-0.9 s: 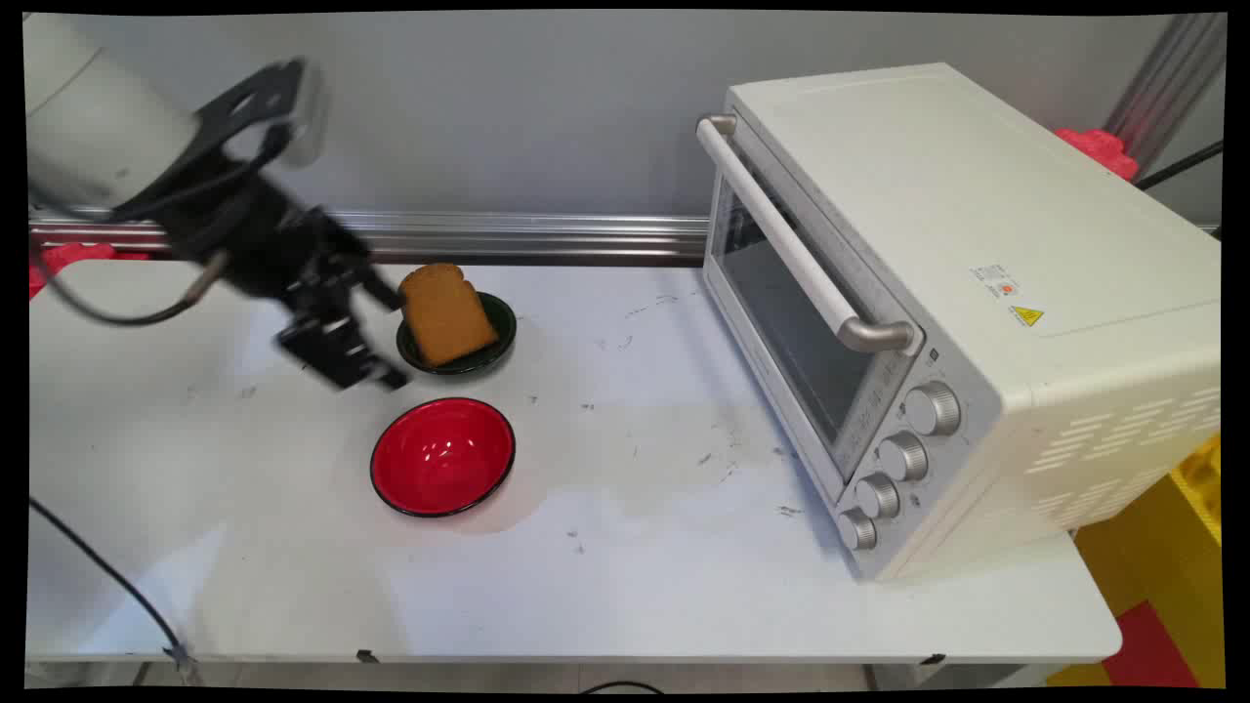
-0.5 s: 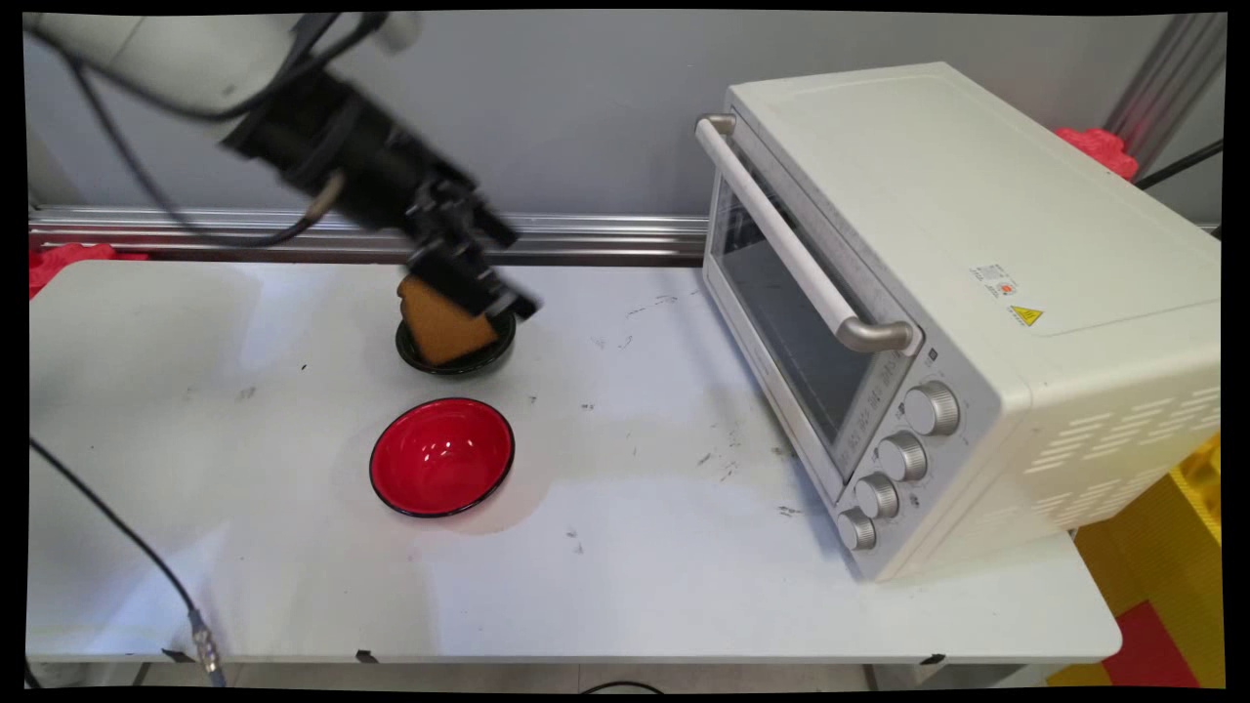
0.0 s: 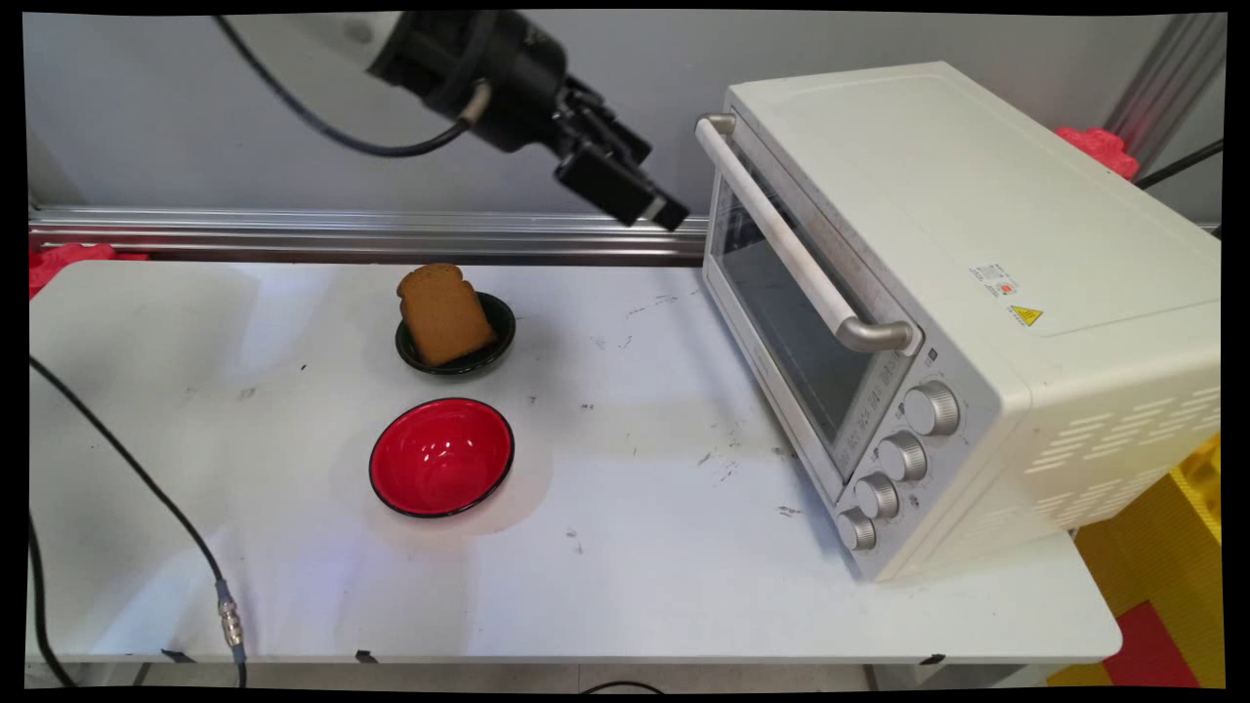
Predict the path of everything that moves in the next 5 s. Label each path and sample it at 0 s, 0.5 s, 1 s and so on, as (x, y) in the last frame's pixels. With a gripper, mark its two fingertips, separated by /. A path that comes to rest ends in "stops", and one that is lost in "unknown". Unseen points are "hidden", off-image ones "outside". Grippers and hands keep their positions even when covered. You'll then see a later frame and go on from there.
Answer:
black robot gripper: (680, 219)/(644, 152) (709, 202)/(681, 151) (733, 186)/(713, 151) (731, 178)/(716, 153) (753, 177)/(743, 158) (770, 180)/(760, 160) (780, 189)/(770, 170) (786, 193)/(775, 174) (790, 200)/(778, 180) (788, 211)/(776, 192) (779, 224)/(768, 204)

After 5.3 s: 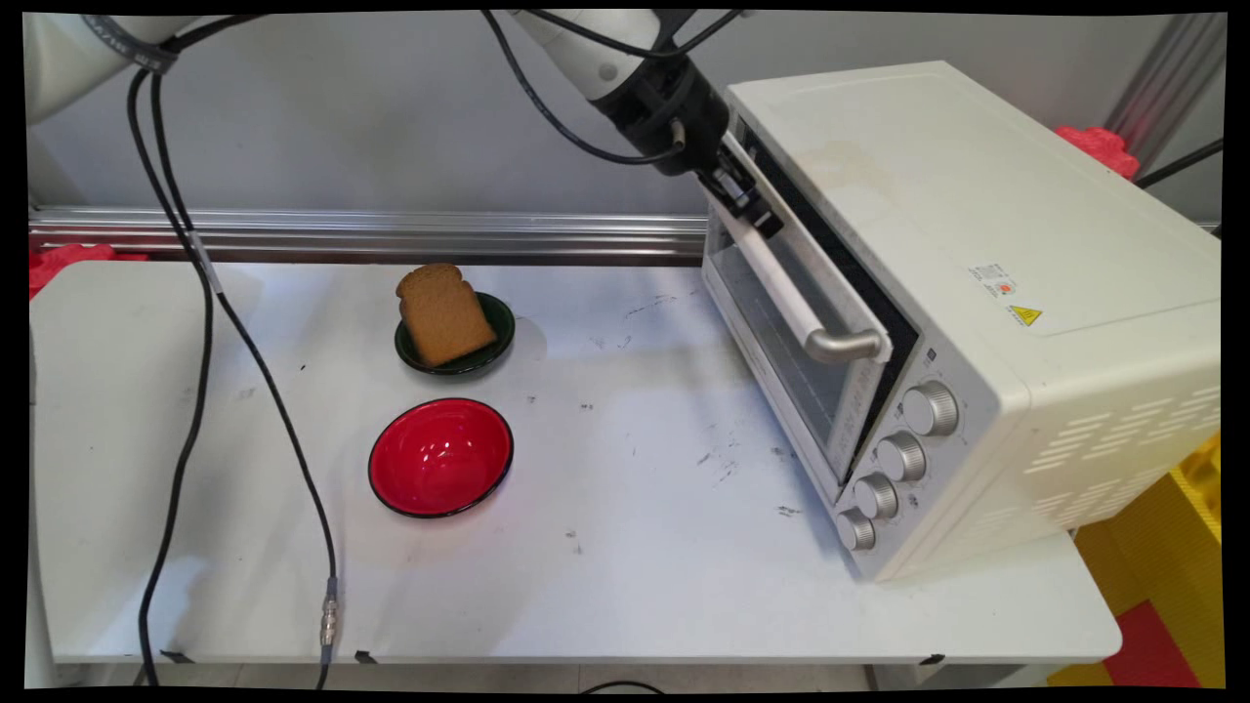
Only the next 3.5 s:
toaster oven glass door with handle: (785, 303) (763, 310) (741, 317) (723, 326) (707, 336) (695, 346) (686, 356) (680, 365)
black robot gripper: (774, 230)/(764, 211) (733, 250)/(725, 229) (698, 272)/(690, 253) (670, 295)/(662, 274) (646, 315)/(639, 294) (627, 331)/(620, 311) (611, 345)/(605, 325) (598, 358)/(593, 337)

